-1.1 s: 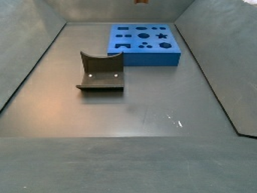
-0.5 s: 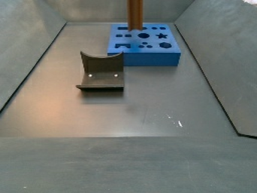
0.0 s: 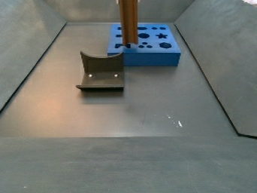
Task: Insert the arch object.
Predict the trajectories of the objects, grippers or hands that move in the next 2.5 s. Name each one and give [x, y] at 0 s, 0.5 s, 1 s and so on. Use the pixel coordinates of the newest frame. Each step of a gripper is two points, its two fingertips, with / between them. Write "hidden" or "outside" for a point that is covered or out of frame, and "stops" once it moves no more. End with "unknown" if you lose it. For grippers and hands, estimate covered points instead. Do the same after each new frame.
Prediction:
brown arch peg: [129, 21] [123, 22] [119, 23] [120, 23] [120, 24] [120, 27]
robot gripper: [118, 4]/[139, 2] [111, 7]/[133, 6] [107, 9]/[128, 8] [108, 10]/[129, 9] [109, 12]/[129, 11] [109, 19]/[129, 18]

